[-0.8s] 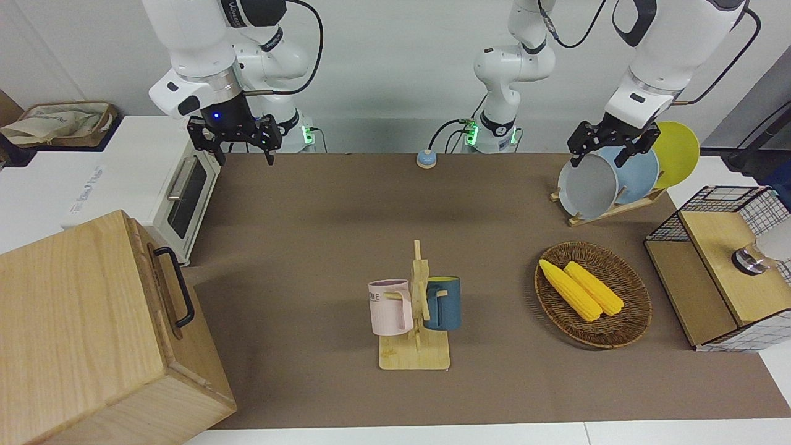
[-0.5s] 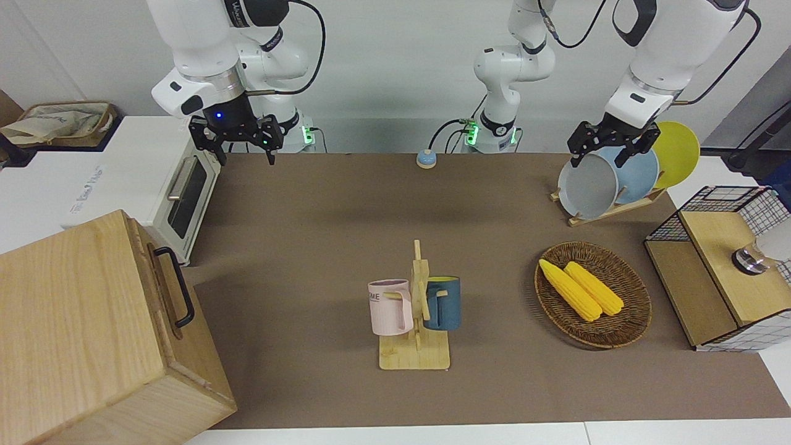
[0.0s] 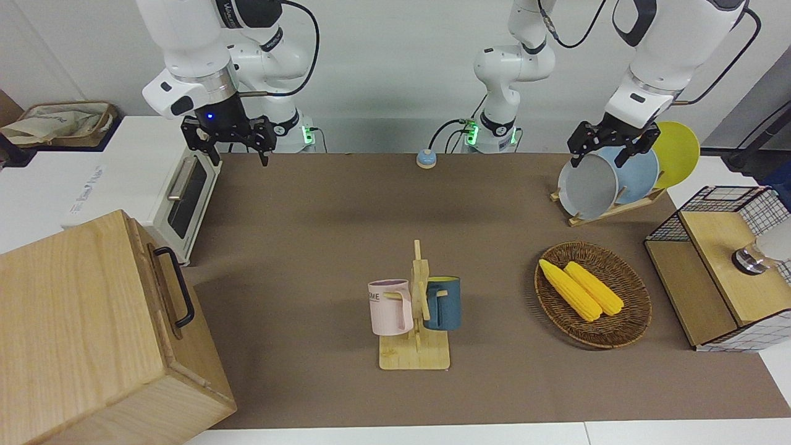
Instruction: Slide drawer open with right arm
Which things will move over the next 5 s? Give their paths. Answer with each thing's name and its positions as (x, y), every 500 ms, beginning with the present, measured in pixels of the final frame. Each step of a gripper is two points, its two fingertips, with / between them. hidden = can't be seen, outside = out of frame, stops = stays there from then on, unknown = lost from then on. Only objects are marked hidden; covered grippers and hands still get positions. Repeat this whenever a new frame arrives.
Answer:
wooden drawer with black handle: (91, 329) (91, 329) (91, 329) (91, 329) (91, 329) (91, 329) (92, 329) (93, 328) (94, 328) (110, 320) (154, 300)
robot's right gripper: (221, 163)/(266, 163) (198, 165)/(246, 170) (199, 175)/(248, 188) (210, 202)/(253, 219) (208, 235)/(240, 251) (193, 266)/(216, 279) (170, 274)/(191, 286) (158, 278)/(173, 287) (164, 283)/(169, 287) (179, 276)/(183, 280) (227, 255)/(230, 259)

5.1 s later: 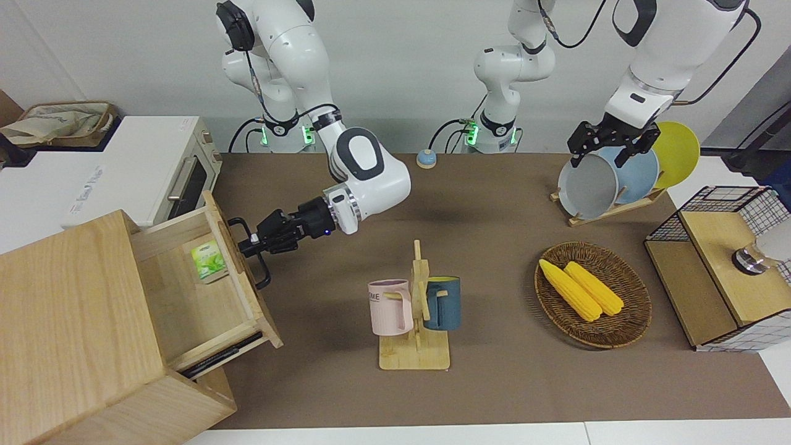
wooden drawer with black handle: (167, 294) (208, 276) (223, 269) stops
robot's right gripper: (239, 249)/(242, 253) (283, 230)/(285, 234) (300, 223)/(301, 227) (300, 221)/(302, 228) (306, 206)/(315, 231) (315, 203)/(328, 227) (339, 176)/(363, 198) (290, 148)/(330, 166) (229, 150)/(277, 162) (193, 177)/(241, 179) (195, 188)/(242, 186)

